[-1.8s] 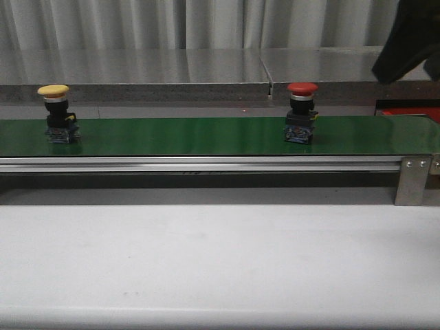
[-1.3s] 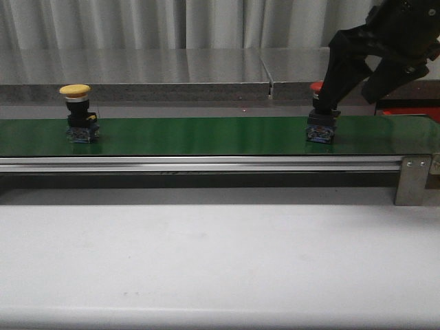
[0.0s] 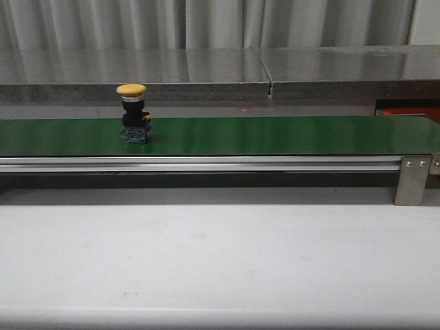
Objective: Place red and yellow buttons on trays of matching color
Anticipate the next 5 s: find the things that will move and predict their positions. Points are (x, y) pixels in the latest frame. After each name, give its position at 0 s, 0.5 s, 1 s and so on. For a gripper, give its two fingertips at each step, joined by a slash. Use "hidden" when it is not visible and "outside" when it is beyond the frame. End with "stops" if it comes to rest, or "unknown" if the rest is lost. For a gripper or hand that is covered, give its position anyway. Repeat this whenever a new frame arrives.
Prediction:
red push button: hidden (437, 82) hidden hidden hidden (439, 118) stops
yellow push button: (135, 113) (156, 113) (177, 113) (198, 113) (218, 113) (239, 113) (259, 113) (283, 112) (304, 112) (327, 113) (359, 85)
robot's right gripper: outside (436, 74)/outside (432, 112)/outside (435, 120)/outside outside outside (428, 20)/outside (365, 80)/(407, 81) (336, 92)/(375, 92) (315, 100)/(350, 100) (327, 93)/(346, 94)

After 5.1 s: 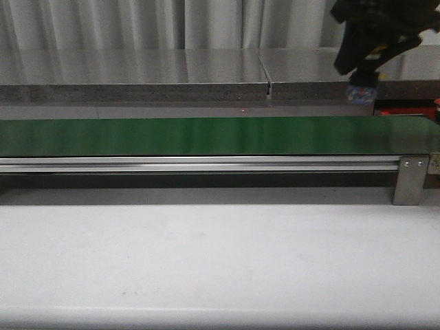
robot's right gripper: (344, 73)/(365, 75) outside outside outside outside outside outside outside outside outside outside

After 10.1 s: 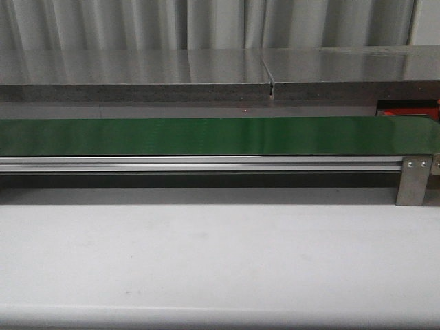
red push button: hidden hidden hidden hidden hidden hidden (1, 115) (5, 113) (19, 111) (37, 111) (57, 111)

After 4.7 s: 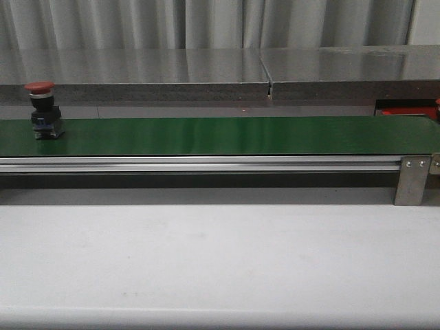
red push button: (45, 111) (66, 111) (88, 110) (111, 110) (130, 110) (149, 110) (168, 110) (191, 109) (212, 109) (232, 109) (253, 109)
yellow push button: hidden hidden hidden hidden hidden hidden hidden (0, 124) (3, 116) (15, 113) (34, 112)

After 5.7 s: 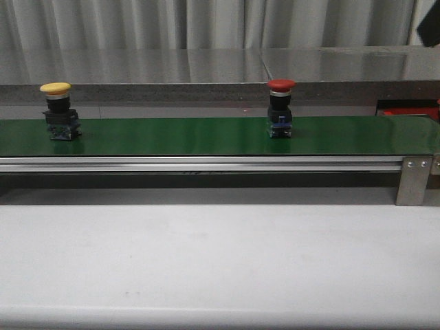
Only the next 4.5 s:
red push button: (280, 109) (301, 108) (323, 104) (349, 85) hidden hidden hidden hidden hidden hidden
yellow push button: (60, 111) (81, 111) (101, 111) (123, 111) (142, 111) (163, 111) (183, 110) (204, 110) (223, 110) (242, 110)
robot's right gripper: outside (323, 83)/(361, 88) (305, 101)/(337, 102) (333, 83)/(352, 84) outside outside outside outside outside outside

